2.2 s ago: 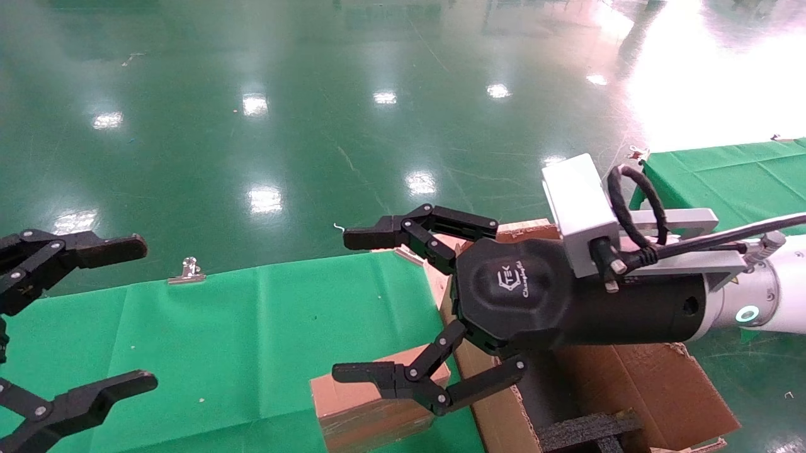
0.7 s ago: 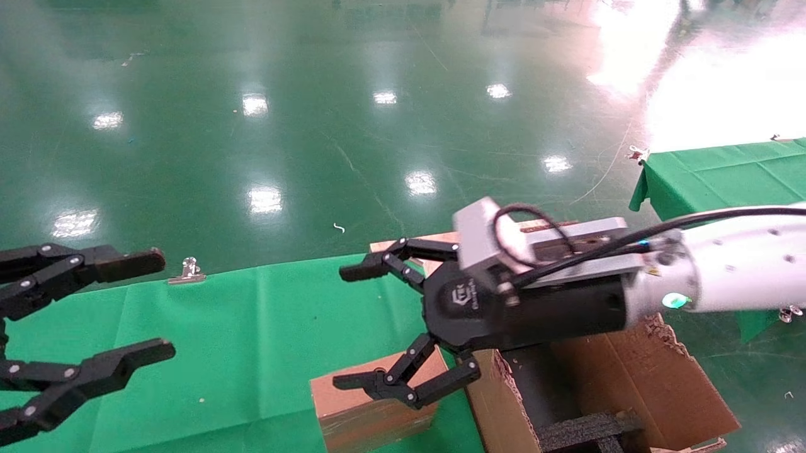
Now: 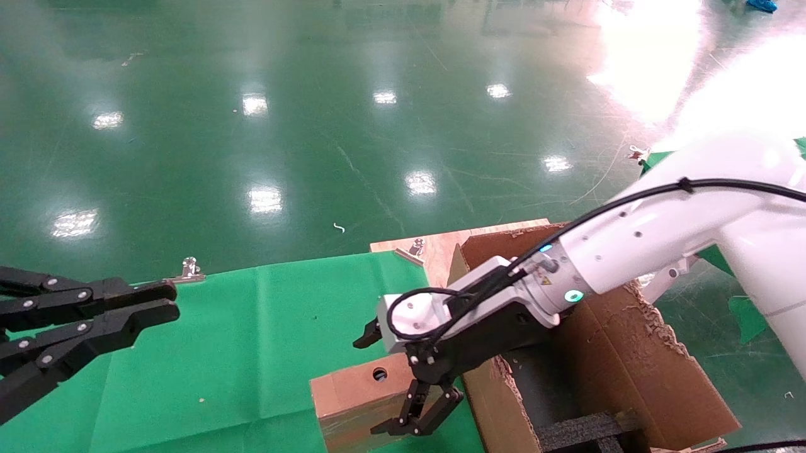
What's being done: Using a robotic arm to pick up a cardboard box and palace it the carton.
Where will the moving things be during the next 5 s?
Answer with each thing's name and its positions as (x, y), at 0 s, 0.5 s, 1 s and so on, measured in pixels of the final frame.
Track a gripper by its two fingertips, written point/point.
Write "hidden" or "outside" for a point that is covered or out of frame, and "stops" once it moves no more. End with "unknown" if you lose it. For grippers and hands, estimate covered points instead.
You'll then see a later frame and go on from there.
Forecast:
small brown cardboard box: (379, 403) (379, 403) (379, 403) (379, 403) (380, 402) (380, 346) (378, 210) (433, 196) (563, 214) (604, 251) (609, 268)
robot's left gripper: (54, 368)/(52, 343) (55, 358)/(54, 352) (54, 361)/(53, 349) (51, 383)/(46, 331) (35, 418)/(26, 311) (21, 437)/(12, 303) stops
robot's right gripper: (363, 427)/(348, 360) (382, 418)/(360, 361) (382, 417)/(356, 364) (379, 415)/(356, 368) (372, 408)/(359, 379) (362, 360)/(356, 343) (366, 224)/(360, 206) (423, 192)/(418, 174) (542, 211)/(540, 195) (586, 239)/(589, 225) (592, 258)/(600, 246)

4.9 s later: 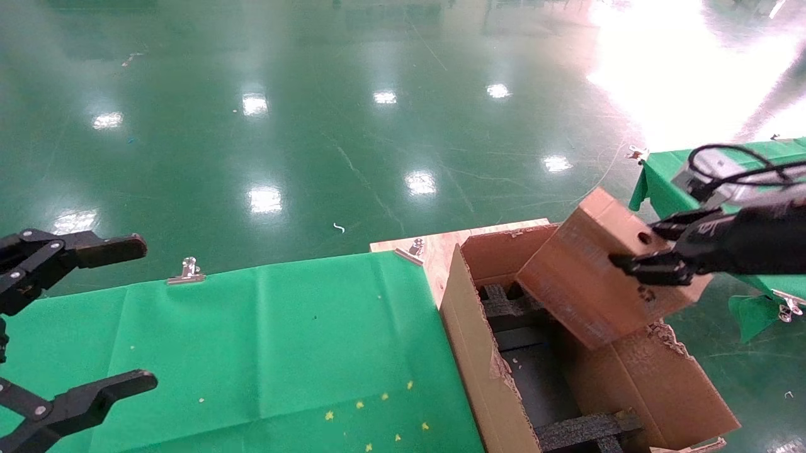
small brown cardboard box: (609, 268) (607, 267) (621, 275) (644, 294) (646, 307) (640, 322) (631, 335) (621, 344) (613, 350) (609, 356) (607, 361)
robot's right gripper: (593, 254)/(601, 243) (591, 258)/(599, 247) (605, 264)/(615, 255) (625, 278)/(637, 272) (622, 286)/(634, 282) (616, 302)/(629, 298) (609, 314)/(622, 311) (601, 325)/(612, 322) (592, 333)/(603, 329) (589, 344)/(599, 340) (583, 353)/(593, 349)

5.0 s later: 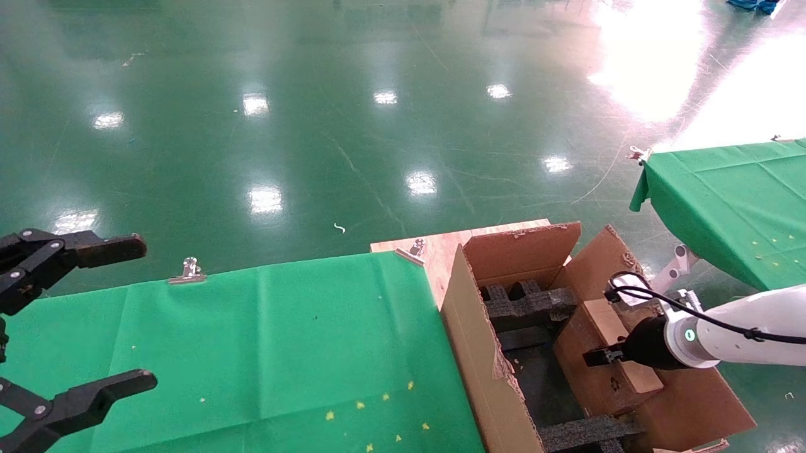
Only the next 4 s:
small brown cardboard box: (607, 361) (604, 365) (603, 365) (589, 361) (578, 369) stops
robot's right gripper: (583, 353)/(593, 349) (580, 357)/(588, 354) (579, 356)/(588, 353) (575, 347)/(595, 340) (545, 287)/(578, 276) (456, 222)/(493, 209) (416, 218)/(452, 202) (383, 246)/(416, 219) (348, 282)/(374, 238)

